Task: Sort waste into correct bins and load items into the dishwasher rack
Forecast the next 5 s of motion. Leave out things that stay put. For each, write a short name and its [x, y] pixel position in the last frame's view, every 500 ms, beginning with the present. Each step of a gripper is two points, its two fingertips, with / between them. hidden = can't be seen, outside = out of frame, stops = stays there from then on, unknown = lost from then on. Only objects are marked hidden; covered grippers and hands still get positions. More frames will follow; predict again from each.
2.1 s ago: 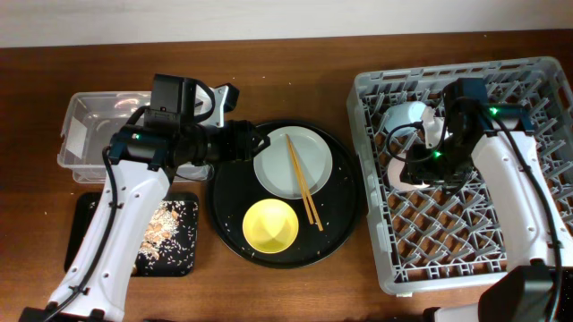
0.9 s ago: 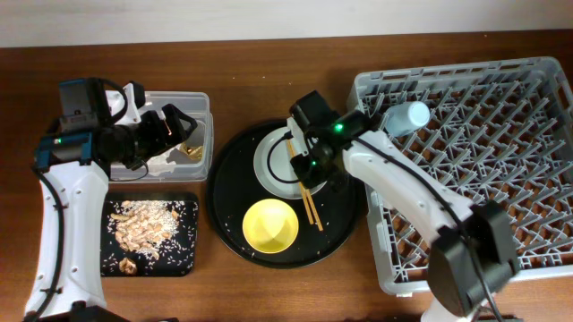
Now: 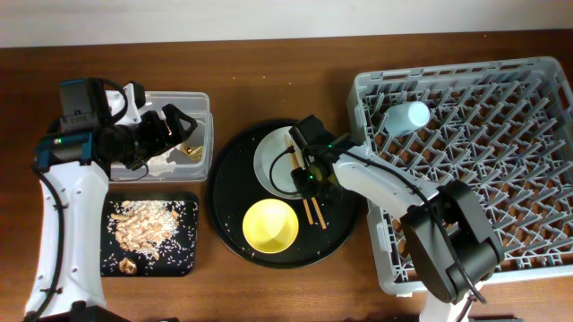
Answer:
wooden chopstick: [306, 182] [309, 172] [394, 154] [454, 144] [445, 153] [437, 161] [430, 168] hidden [430, 168] stops
wooden chopstick: [299, 179] [295, 183] [295, 183] [295, 183] [295, 183] [295, 183] [300, 181] [326, 170] [411, 179] [444, 193] [437, 197]
robot's right gripper: [305, 188]/[312, 185] [308, 173]/[308, 173] [451, 141]/[451, 141] [451, 144]/[462, 143] [408, 139]/[420, 141] [293, 168]/[307, 159] [287, 188]/[297, 182] [299, 181]/[300, 181] [439, 169]/[439, 169] [438, 176]/[449, 176] [379, 152]/[388, 152]

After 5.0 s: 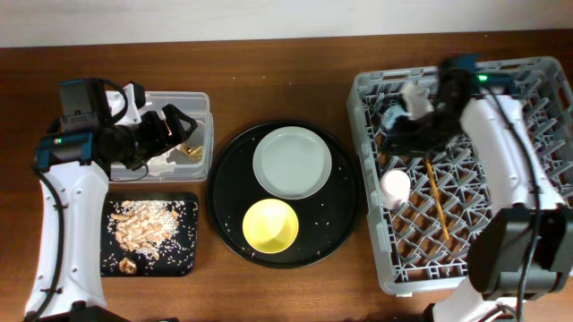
yellow bowl: [270, 225] [270, 225] [270, 225] [270, 225] [270, 225] [270, 225] [270, 225] [342, 136] [459, 91] [452, 102] [469, 122]
robot's right gripper: [379, 152]/[388, 152] [361, 155]/[374, 152] [362, 152]/[370, 151] [301, 169]/[336, 162] [245, 250]/[254, 241] [250, 247]/[255, 242] [252, 249]/[252, 249] [337, 136]/[337, 136] [458, 76]/[458, 76] [462, 97]/[462, 97] [487, 130]/[487, 132]

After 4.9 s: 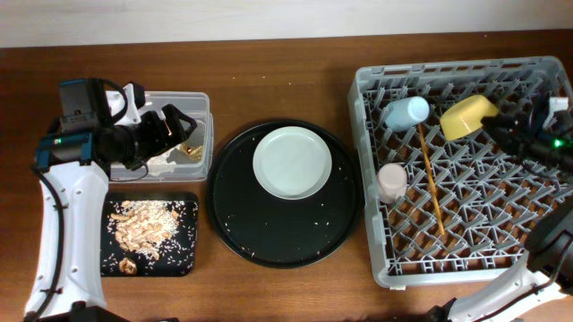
yellow bowl: [468, 117] [471, 132] [471, 132] [471, 132] [471, 132] [471, 132] [471, 132] [471, 132] hidden hidden [471, 132]
pale grey plate: [293, 162] [293, 162] [293, 162] [293, 162] [293, 162] [292, 163] [302, 150] [381, 128] [470, 140] [453, 160] [439, 162]
robot's right gripper: [483, 122]/[483, 123] [511, 140]/[512, 144] [368, 126]/[376, 124] [328, 144]/[341, 140] [321, 152]/[332, 149] [323, 157]/[329, 155] [328, 144]/[329, 144] [470, 103]/[470, 103] [516, 130]/[516, 130] [492, 132]/[492, 132] [454, 134]/[471, 129]

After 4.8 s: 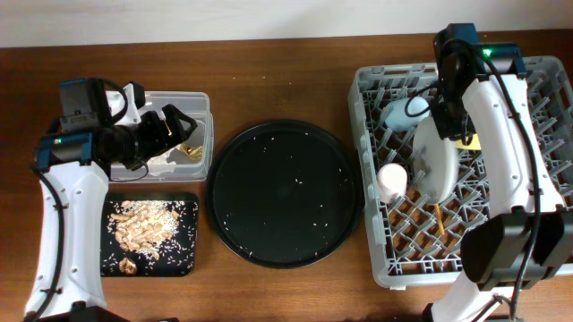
pale grey plate: [436, 159] [444, 165] stops
robot's left gripper: [161, 145]/[195, 124] [161, 145]/[195, 124] [161, 145]/[195, 124] [161, 145]/[195, 124] [161, 144]/[195, 123] [161, 145]/[195, 124] [161, 145]/[195, 124] [161, 145]/[195, 124] [161, 144]/[195, 123] [145, 183]/[198, 183] [158, 192]/[203, 195]
robot's right gripper: [462, 134]/[472, 130] [451, 112]/[489, 102] [382, 71]/[425, 63] [379, 71]/[422, 62] [491, 259]/outside [409, 202]/[470, 180] [392, 199]/[438, 191] stops

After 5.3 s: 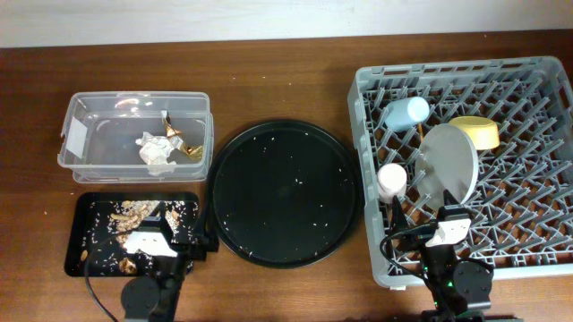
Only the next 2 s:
robot's left gripper: [165, 204]/[207, 204] [151, 204]/[198, 204] stops

